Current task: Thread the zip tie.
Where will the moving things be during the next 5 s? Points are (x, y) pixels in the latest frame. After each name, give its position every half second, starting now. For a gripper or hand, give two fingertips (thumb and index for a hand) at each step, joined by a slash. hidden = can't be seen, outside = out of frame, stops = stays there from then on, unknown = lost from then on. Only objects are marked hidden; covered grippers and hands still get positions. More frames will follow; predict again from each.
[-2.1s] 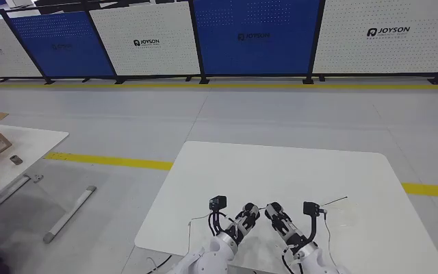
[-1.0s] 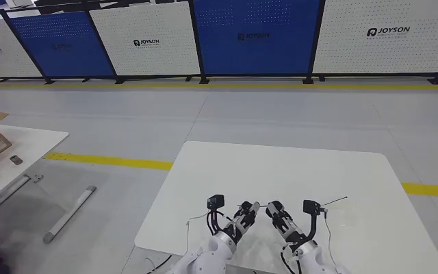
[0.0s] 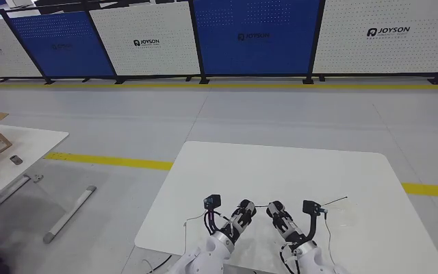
black zip tie: (258, 206) (258, 207) (260, 205) (259, 205) (258, 204) (258, 204) (258, 202) (259, 198) (260, 194) (259, 191) (258, 189)
robot's left gripper: (254, 200)/(254, 200) (255, 201)/(255, 201) (250, 205)/(261, 201) (255, 202)/(255, 202) (252, 202)/(258, 200) (255, 201)/(255, 201) (253, 197)/(253, 197) (255, 194)/(255, 193) (250, 188)/(250, 188) (255, 189)/(255, 189) (252, 186)/(252, 185)
robot's right gripper: (269, 202)/(269, 202) (268, 202)/(269, 202) (270, 201)/(270, 201) (269, 201)/(269, 201) (268, 201)/(269, 202) (268, 201)/(268, 201) (263, 200)/(274, 203) (275, 202)/(289, 210) (270, 206)/(298, 206) (264, 210)/(296, 206) (261, 212)/(292, 200)

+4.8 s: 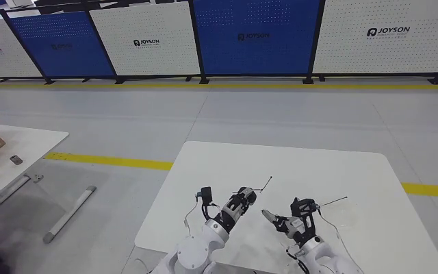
black zip tie: (257, 189) (259, 189) (261, 192) (262, 194) (262, 195) (262, 195) (261, 194) (262, 195) (254, 192) (252, 192) (248, 190)
robot's left gripper: (252, 185)/(252, 185) (254, 186)/(254, 185) (255, 188)/(255, 187) (258, 191)/(258, 190) (258, 191)/(258, 191) (257, 192)/(257, 192) (258, 190)/(258, 190) (259, 190)/(259, 190) (256, 187)/(256, 187) stops
robot's right gripper: (262, 211)/(293, 200) (262, 209)/(294, 197) (257, 206)/(289, 195) (258, 198)/(276, 191) (259, 197)/(275, 191) (261, 195)/(268, 192) (263, 195)/(264, 195) (263, 195)/(263, 195) (264, 196)/(264, 196) (264, 197)/(264, 197) (260, 199)/(273, 194)

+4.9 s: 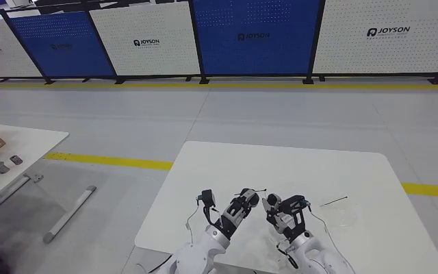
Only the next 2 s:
black zip tie: (251, 192) (237, 184) (235, 185) (231, 184) (221, 182)
robot's left gripper: (254, 187)/(254, 187) (240, 178)/(240, 178) (238, 180)/(238, 180) (235, 179)/(235, 179) (219, 177)/(219, 177)
robot's right gripper: (262, 197)/(267, 196) (266, 205)/(295, 196) (301, 207)/(329, 203) (305, 203)/(331, 201) (369, 182)/(382, 204)

